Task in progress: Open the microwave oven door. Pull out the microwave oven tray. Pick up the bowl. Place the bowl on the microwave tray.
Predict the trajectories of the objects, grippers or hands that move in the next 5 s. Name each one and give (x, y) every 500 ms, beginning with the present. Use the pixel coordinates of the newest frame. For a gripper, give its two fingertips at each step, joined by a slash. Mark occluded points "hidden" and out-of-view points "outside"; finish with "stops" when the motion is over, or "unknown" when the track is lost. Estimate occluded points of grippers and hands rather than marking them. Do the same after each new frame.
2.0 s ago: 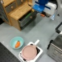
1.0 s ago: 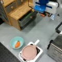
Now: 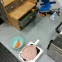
black-framed glass oven door: (59, 30) (59, 30) (59, 30) (59, 30) (59, 30) (59, 30) (59, 30) (59, 30) (59, 30) (57, 30) (55, 30)
gripper: (49, 13)/(58, 13) (53, 15)/(61, 14) (59, 18)/outside outside outside outside outside outside outside (56, 27)/outside (52, 27)/(60, 25)

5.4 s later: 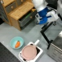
black-framed glass oven door: (53, 30) (52, 31) (51, 32) (50, 32) stops
gripper: (48, 26)/(55, 25) (43, 25)/(49, 24) (42, 25)/(49, 23) (46, 28)/(54, 24) (49, 31)/(57, 27) (50, 34)/(58, 29) (55, 35)/outside (57, 36)/outside (58, 37)/outside (60, 38)/outside (61, 39)/outside

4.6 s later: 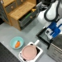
silver oven tray: hidden hidden hidden hidden (61, 38) (60, 36) (58, 35) (57, 34) stops
gripper: (61, 38)/outside (61, 38)/outside outside outside outside (59, 33)/(60, 32) (56, 32)/(57, 31) (55, 31)/(57, 30) (55, 31)/(56, 30) (52, 33)/(57, 29) (50, 33)/(57, 28)

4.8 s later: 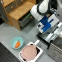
gripper: (51, 33)/(58, 28) (47, 31)/(55, 27) (48, 30)/(56, 29) (48, 26)/(57, 27) (48, 24)/(57, 25) (48, 22)/(56, 24) (45, 22)/(53, 25) (40, 22)/(47, 25) (36, 26)/(44, 29) (30, 25)/(38, 29) (22, 26)/(29, 30)

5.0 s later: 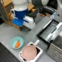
gripper: (22, 26)/(29, 30) (15, 27)/(22, 31) (9, 28)/(17, 32) (8, 31)/(15, 35) (7, 33)/(14, 38) (6, 35)/(13, 39) (7, 37)/(13, 40) (8, 39)/(14, 42) (8, 39)/(14, 43) (8, 40)/(14, 43) (9, 41)/(15, 44)

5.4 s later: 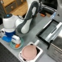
teal bowl: (17, 43) (17, 44) (17, 44) (19, 44) (21, 40) (24, 36) (27, 32) (35, 31) (41, 31) (45, 29) (47, 28)
orange toy carrot: (18, 45) (18, 46) (18, 47) (21, 46) (23, 43) (26, 39) (30, 36) (36, 35) (42, 35) (45, 33) (48, 31)
gripper: (10, 42)/(14, 44) (12, 43)/(12, 43) (12, 43)/(12, 43) (14, 41)/(14, 42) (16, 39)/(16, 39) (17, 34)/(17, 34) (22, 31)/(22, 31) (29, 30)/(29, 30) (38, 30)/(38, 30) (41, 27)/(41, 27) (42, 27)/(42, 27)

